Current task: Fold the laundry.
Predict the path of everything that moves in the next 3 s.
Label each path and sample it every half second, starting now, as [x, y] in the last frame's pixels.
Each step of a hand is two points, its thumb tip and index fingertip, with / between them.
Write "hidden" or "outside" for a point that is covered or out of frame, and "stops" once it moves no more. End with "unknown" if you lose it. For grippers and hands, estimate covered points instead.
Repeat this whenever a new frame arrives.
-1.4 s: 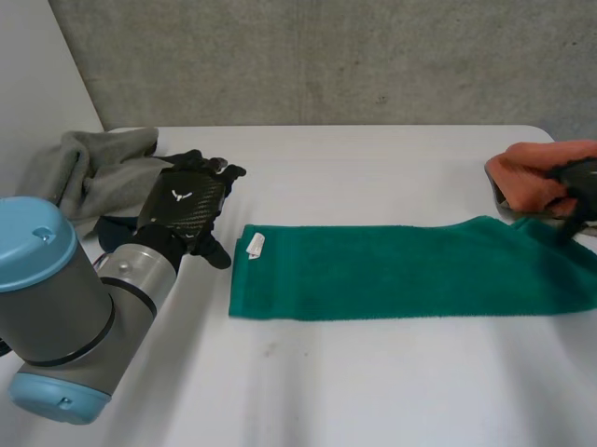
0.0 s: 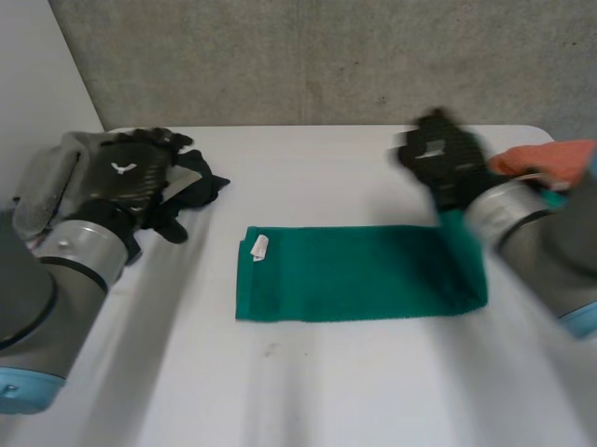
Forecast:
green towel: [381, 263] [333, 273] [312, 277] [308, 274] [308, 277] [321, 289] [333, 302]
left robot hand: [181, 237]/[189, 142] [196, 246]/[213, 152] [262, 285]/[288, 196] [232, 267]/[238, 196] [211, 260]/[225, 180] [210, 259]/[221, 173] [208, 259]/[217, 167]
right robot hand: [424, 186]/[395, 154] [379, 251]/[338, 185] [389, 311]/[351, 233] [410, 317]/[383, 257] [397, 314]/[369, 254] [367, 316]/[323, 248] [338, 318]/[276, 242]

